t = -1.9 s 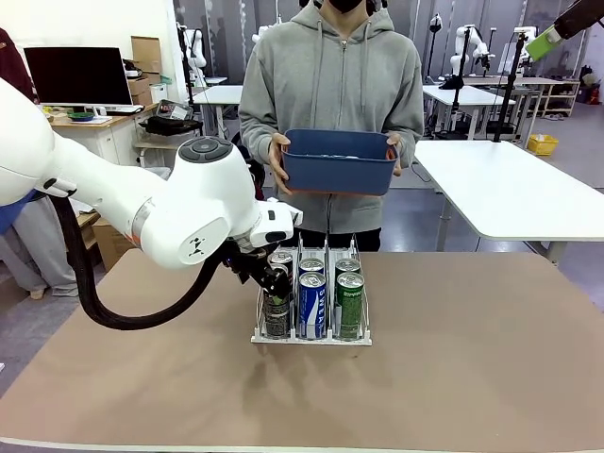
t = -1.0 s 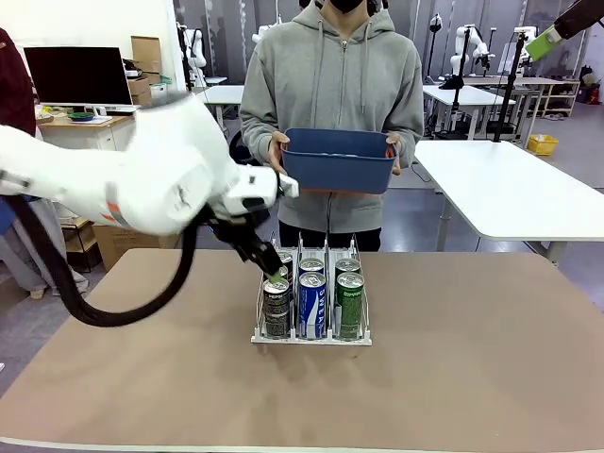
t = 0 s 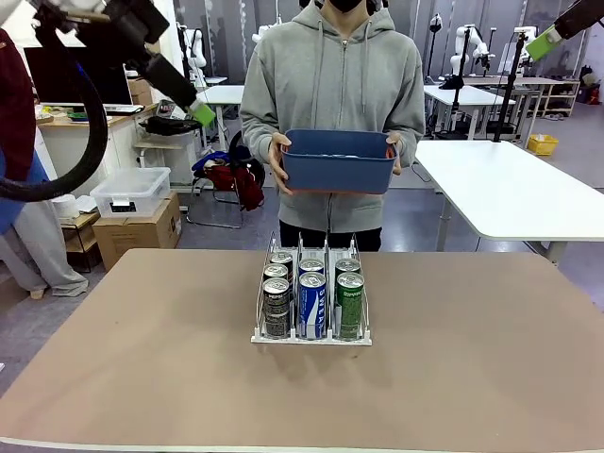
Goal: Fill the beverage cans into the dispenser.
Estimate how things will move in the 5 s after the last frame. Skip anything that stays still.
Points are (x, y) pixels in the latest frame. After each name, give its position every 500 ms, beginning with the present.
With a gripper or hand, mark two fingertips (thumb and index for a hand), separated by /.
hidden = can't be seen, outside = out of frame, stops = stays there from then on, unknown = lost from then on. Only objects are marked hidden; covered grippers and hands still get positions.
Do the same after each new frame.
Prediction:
blue plastic bin: (339, 160) (337, 161) (336, 163) (336, 165) (334, 165) (324, 159) (309, 159) (296, 164) (302, 161) (316, 161) (319, 160)
green soda can with white logo: hidden hidden hidden hidden (341, 146) (398, 92) (444, 100) (437, 115) (449, 115) (457, 110) (459, 111)
hand on the left: (290, 143)/(288, 177) (288, 146)/(287, 179) (286, 148)/(286, 180) (287, 149)/(285, 182) (285, 150)/(283, 183) (276, 147)/(274, 179) (261, 145)/(257, 178) (247, 152)/(244, 185) (252, 148)/(249, 183) (267, 147)/(264, 181) (270, 145)/(267, 179)
hand on the right: (387, 142)/(394, 169) (386, 141)/(393, 169) (382, 143)/(387, 169) (363, 155)/(359, 168) (352, 140)/(343, 152) (389, 91)/(392, 110) (419, 107)/(435, 125) (412, 116)/(427, 140) (422, 117)/(439, 141) (428, 114)/(445, 136) (430, 114)/(447, 136)
robot's left gripper: (209, 119)/(193, 106) (208, 76)/(191, 63) stops

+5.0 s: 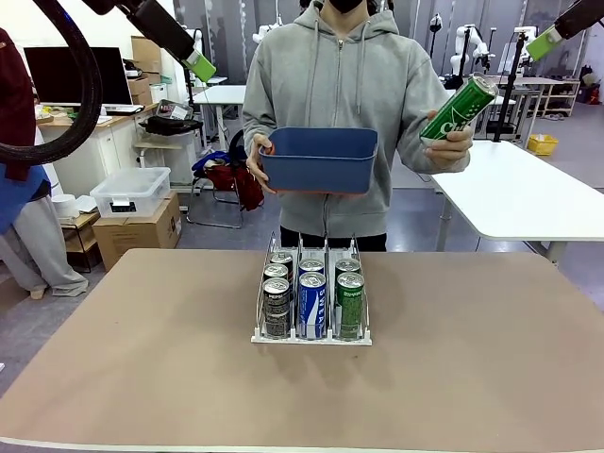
robot's right gripper: (545, 44)/(528, 56) (532, 58)/(517, 68) (515, 66)/(502, 75) (494, 78)/(483, 86) (481, 91)/(470, 99) (475, 96)/(463, 104) (468, 106)/(467, 107) (474, 101)/(466, 107) (467, 103)/(467, 103) (472, 100)/(464, 105) (472, 100)/(464, 105)

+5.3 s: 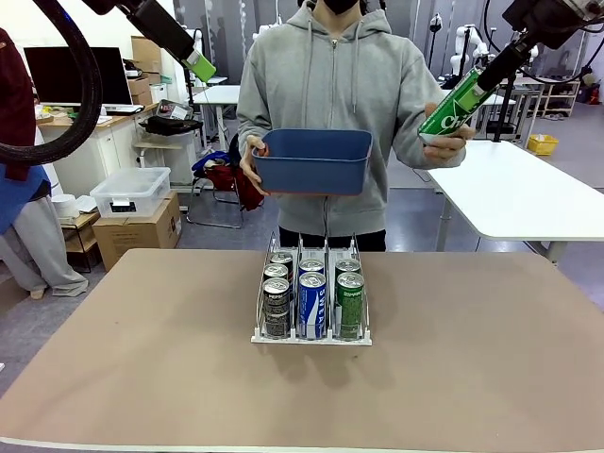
blue plastic bin: (313, 161) (306, 163) (317, 160) (330, 157) (333, 158) stops
green soda can with white logo: (455, 107) (455, 108) (457, 106) (465, 114) (456, 155) (436, 195) (430, 207) (430, 208) (420, 233) (407, 260) (395, 280)
hand on the left: (264, 147)/(261, 181) (257, 150)/(255, 184) (267, 146)/(266, 180) (280, 143)/(278, 177) (283, 144)/(281, 179) (284, 145)/(283, 180) stops
hand on the right: (428, 108)/(459, 132) (445, 137)/(489, 160) (424, 150)/(433, 176) (381, 140)/(380, 176) (383, 142)/(382, 177) (384, 143)/(384, 177) stops
robot's right gripper: (472, 100)/(464, 105) (472, 100)/(464, 106) (472, 100)/(464, 106) (487, 101)/(475, 107) (475, 152)/(463, 160) (453, 184)/(444, 196) (447, 201)/(437, 213) (450, 197)/(439, 209) (439, 222)/(421, 232) (428, 249)/(406, 258) (412, 279)/(391, 290)

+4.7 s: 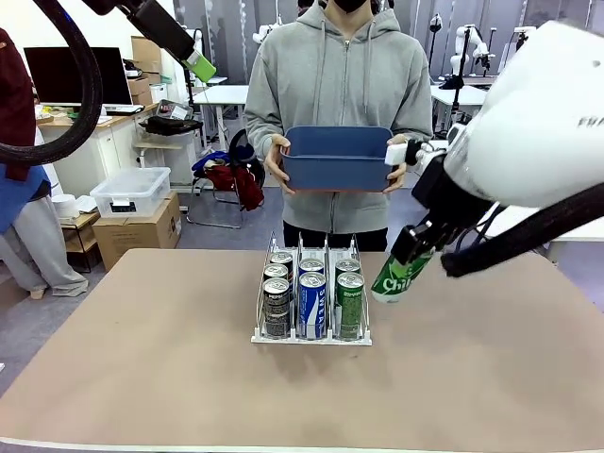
green soda can with white logo: (402, 267) (390, 288) (384, 288) (377, 293) (367, 297) (358, 295) (354, 293) (352, 293) (350, 298) (350, 304) (349, 307)
green soda can: (349, 306) (349, 306) (349, 306) (349, 306) (346, 303) (344, 297) (344, 291) stops
green soda can: (347, 290) (347, 290) (347, 290) (347, 290) (347, 287) (347, 283) (347, 278) stops
robot's right gripper: (422, 259)/(400, 269) (407, 281)/(385, 292) (397, 281)/(375, 292) (397, 286)/(376, 297) (385, 289)/(364, 299) (379, 284)/(359, 293) (372, 279)/(353, 288) (370, 280)/(351, 290) (372, 286)/(350, 299) (375, 274)/(344, 290) (377, 270)/(345, 286)

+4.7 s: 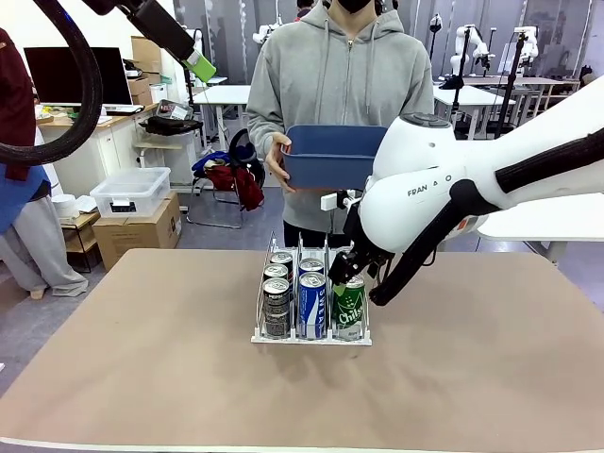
blue plastic bin: (339, 157) (338, 157) (338, 157) (338, 158) (338, 157) (339, 156) (338, 159) (337, 163) (331, 160) (327, 161) (332, 162)
blue drink can: hidden hidden hidden hidden hidden hidden hidden (321, 134) (260, 81) (228, 129) (234, 128)
hand on the left: (290, 143)/(289, 177) (289, 143)/(288, 178) (289, 144)/(288, 179) (289, 144)/(288, 179) (290, 144)/(282, 174) (295, 145)/(285, 167) (311, 150)/(321, 155) (308, 137)/(319, 144) (262, 95)/(270, 107) (249, 129)/(231, 153) (255, 129)/(237, 152)
hand on the right: (389, 143)/(389, 177) (389, 143)/(389, 177) (388, 143)/(389, 177) (388, 143)/(389, 176) (387, 143)/(390, 175) (386, 142)/(391, 172) (385, 139)/(393, 168) (386, 146)/(394, 174) (379, 148)/(386, 176) (373, 152)/(380, 181) (380, 151)/(387, 179)
robot's right gripper: (377, 271)/(345, 286) (377, 272)/(345, 287) (375, 243)/(344, 258) (409, 177)/(383, 187) (440, 110)/(413, 117) (459, 78)/(433, 80) (462, 75)/(436, 75) stops

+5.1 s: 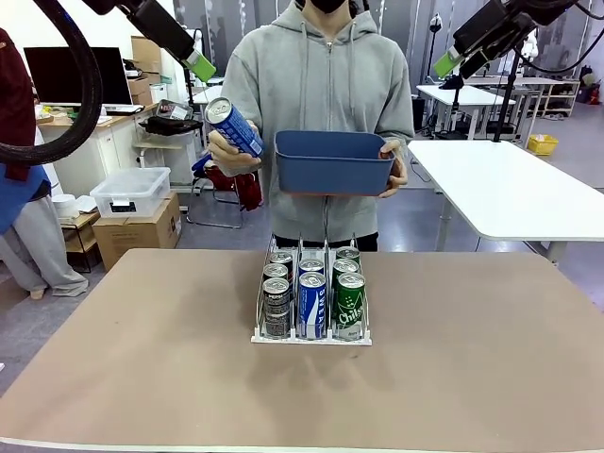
robot's left gripper: (209, 76)/(192, 63) (209, 76)/(192, 63) (213, 80)/(194, 66) (222, 101)/(199, 82) (225, 118)/(202, 100) (230, 118)/(206, 102) (231, 119)/(208, 104) (234, 134)/(210, 119) (237, 134)/(214, 121) (233, 133)/(230, 131) (236, 134)/(221, 125)

